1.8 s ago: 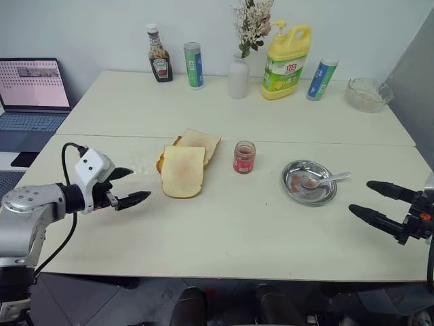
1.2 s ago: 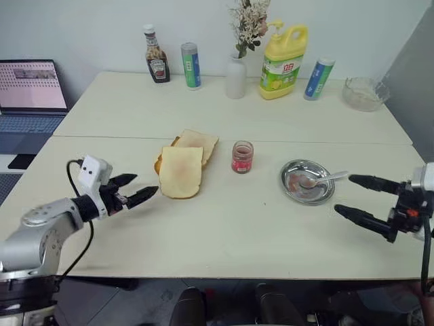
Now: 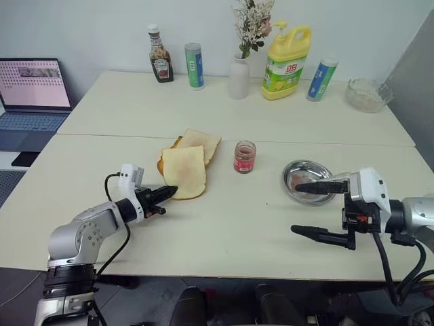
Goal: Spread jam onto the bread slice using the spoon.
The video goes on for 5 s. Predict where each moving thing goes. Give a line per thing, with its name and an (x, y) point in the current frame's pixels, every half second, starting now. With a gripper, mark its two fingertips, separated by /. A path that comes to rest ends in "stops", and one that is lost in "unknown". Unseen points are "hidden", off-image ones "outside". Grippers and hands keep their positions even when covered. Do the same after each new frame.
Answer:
white bread slice: (184, 173) (208, 194) (237, 217) stops
metal spoon: (323, 181) (323, 181) (323, 181) (323, 181) (323, 181) (323, 181) (323, 181) (323, 180) (323, 179) (323, 177) (325, 149)
left gripper: (178, 187)/(176, 192) (200, 208)/(197, 211) (226, 230)/(223, 232) (220, 233)/(220, 238) (211, 219)/(222, 239) (227, 168)/(236, 202) (250, 171)/(254, 209) (261, 178)/(263, 217) (263, 178)/(265, 217) (262, 175)/(264, 215) (212, 160)/(224, 190)
right gripper: (295, 187)/(291, 228) (300, 201)/(296, 241) (304, 214)/(300, 255) (305, 217)/(303, 260) (313, 208)/(308, 246) (355, 167)/(333, 176) (355, 166)/(349, 172) (345, 162)/(345, 173) (341, 158)/(344, 174) (344, 160)/(346, 169) (349, 120)/(350, 132)

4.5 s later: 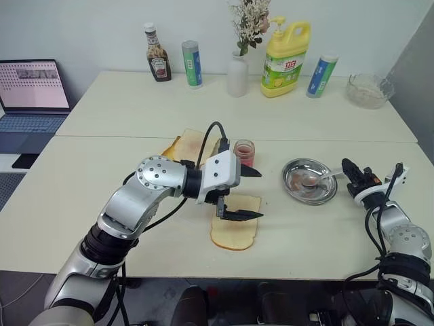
metal spoon: (323, 177) (325, 149) (271, 133) (251, 129) (251, 136) (251, 138) (250, 140) (250, 140) (249, 138) (248, 141) (247, 148)
left gripper: (262, 175)/(264, 215) (212, 160)/(224, 190) (198, 152)/(216, 179) (193, 149)/(213, 175) (195, 149)/(214, 176) (196, 149)/(215, 176) (198, 149)/(217, 176) stops
right gripper: (344, 160)/(346, 169) (349, 120)/(350, 132) (278, 105)/(283, 116) (248, 103)/(254, 113) (245, 111)/(252, 122) (249, 113)/(255, 124) (252, 115)/(258, 126) (252, 114)/(257, 125) (244, 114)/(250, 124) (239, 117)/(247, 128) (239, 127)/(247, 137)

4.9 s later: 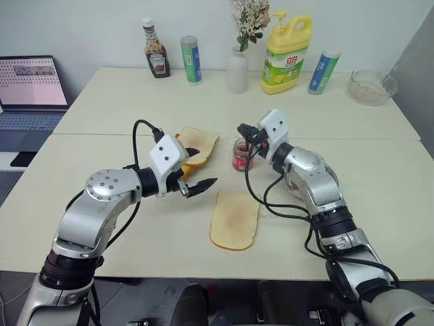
metal spoon: (247, 149) (248, 147) (248, 145) (248, 142) (248, 140) (249, 139) (251, 138) (251, 132) (242, 141) (234, 188) (239, 198)
left gripper: (200, 151)/(218, 178) (200, 151)/(218, 178) (199, 151)/(217, 178) (196, 151)/(214, 177) (195, 150)/(214, 175) (195, 149)/(214, 175) (197, 148)/(215, 174) (194, 154)/(211, 182) (189, 173)/(203, 204) (188, 199)/(199, 233) (197, 209)/(205, 245)
right gripper: (238, 127)/(245, 137) (245, 127)/(252, 137) (251, 124)/(256, 134) (253, 118)/(258, 129) (257, 115)/(261, 126) (261, 112)/(264, 124) (266, 111)/(269, 123) (269, 104)/(273, 116) (261, 107)/(265, 122) (238, 157)/(244, 168) (233, 170)/(242, 181)

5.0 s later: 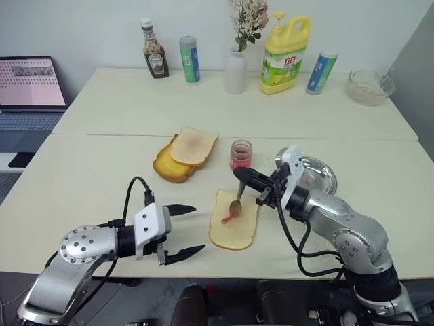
metal spoon: (239, 198) (238, 191) (241, 196) (238, 206) (240, 201) (245, 199) (248, 205) (250, 198) (249, 200) (243, 209) (243, 209)
right gripper: (233, 170)/(242, 181) (231, 165)/(240, 176) (241, 166)/(249, 178) (245, 174)/(250, 186) (251, 172)/(256, 183) (260, 174)/(265, 186) (262, 181)/(268, 192) (265, 175)/(270, 186) (262, 175)/(268, 186) (254, 182)/(261, 193) (254, 184)/(261, 194)

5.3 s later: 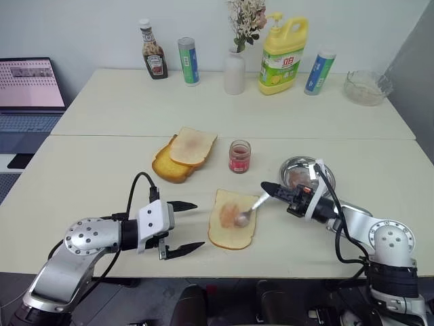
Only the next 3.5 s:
metal spoon: (252, 210) (252, 204) (254, 203) (257, 202) (311, 170) (331, 170) (325, 175) (322, 176)
left gripper: (197, 206)/(205, 242) (197, 205)/(205, 242) (197, 204)/(204, 241) (197, 203)/(203, 240) (227, 182)/(232, 222) (250, 172)/(257, 211) (256, 171)/(264, 211) (250, 170)/(258, 209)
right gripper: (261, 183)/(268, 194) (262, 176)/(269, 187) (265, 175)/(272, 186) (267, 173)/(274, 184) (330, 147)/(334, 159) (349, 153)/(352, 164) (343, 157)/(340, 167) (378, 139)/(349, 143)

